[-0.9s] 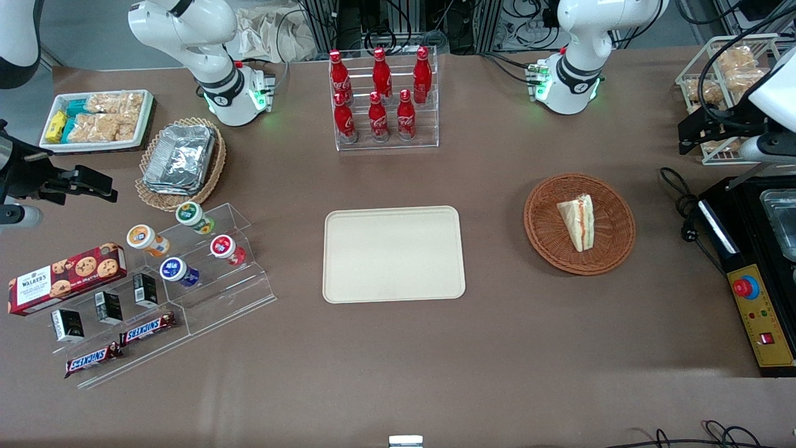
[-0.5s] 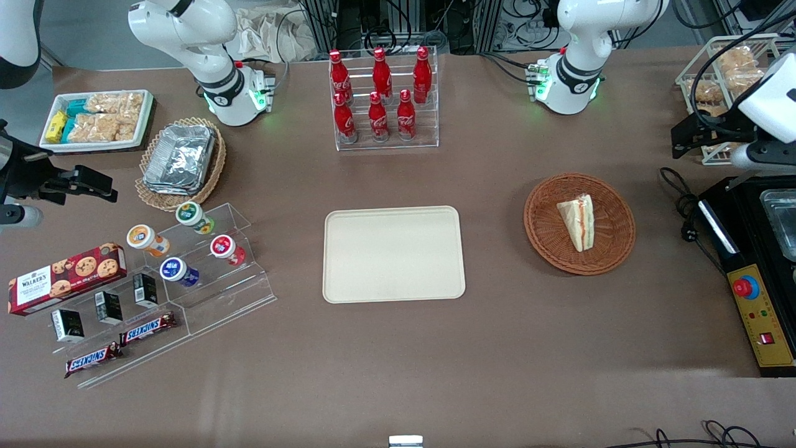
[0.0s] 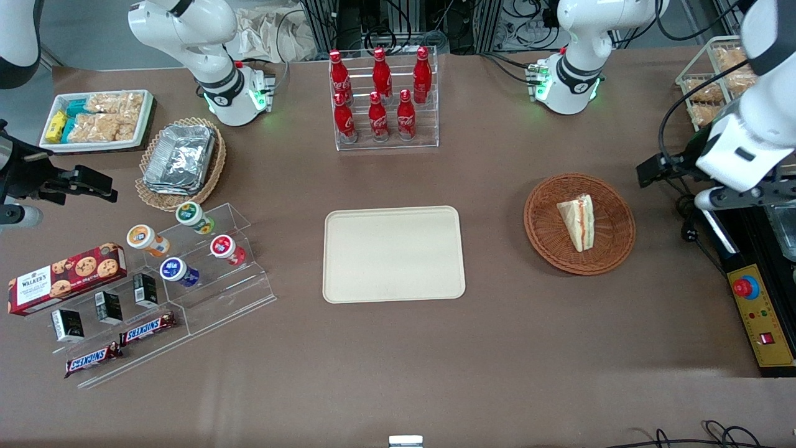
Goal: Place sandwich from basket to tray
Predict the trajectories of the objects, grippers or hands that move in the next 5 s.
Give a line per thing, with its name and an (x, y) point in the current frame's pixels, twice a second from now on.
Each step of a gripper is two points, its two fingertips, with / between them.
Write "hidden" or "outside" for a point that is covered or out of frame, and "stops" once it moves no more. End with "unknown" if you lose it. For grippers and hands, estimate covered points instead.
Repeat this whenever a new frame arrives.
triangular sandwich: (577, 221) (577, 221) (577, 221) (577, 221) (577, 221) (579, 225) (614, 203) (552, 200) (486, 218) (454, 241) (449, 251)
gripper: (643, 183)/(691, 178) (609, 203)/(644, 188) (595, 217)/(625, 198) (580, 224)/(607, 207) (568, 224)/(593, 209) (572, 223)/(583, 217) (605, 200)/(614, 196) (578, 177)/(589, 174) (478, 198)/(489, 197) (446, 241)/(455, 239) (443, 249)/(453, 247)

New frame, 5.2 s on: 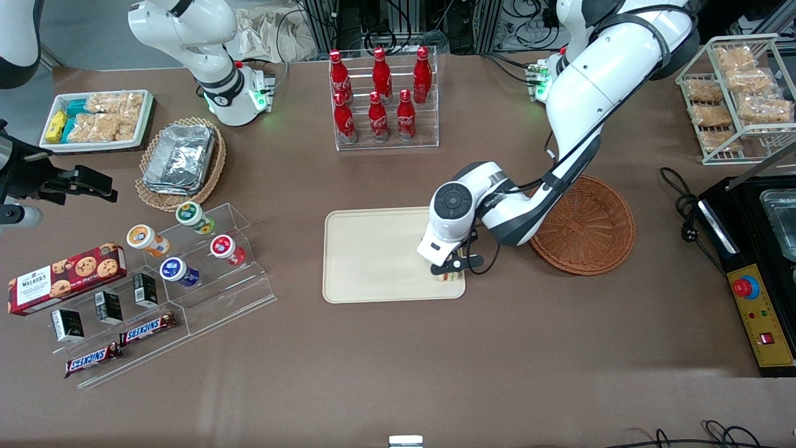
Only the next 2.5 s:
gripper: (442, 251)/(455, 248) (432, 258)/(464, 248) (448, 243)/(484, 228) (503, 196)/(545, 178) (613, 144)/(665, 138) (670, 143)/(723, 143)

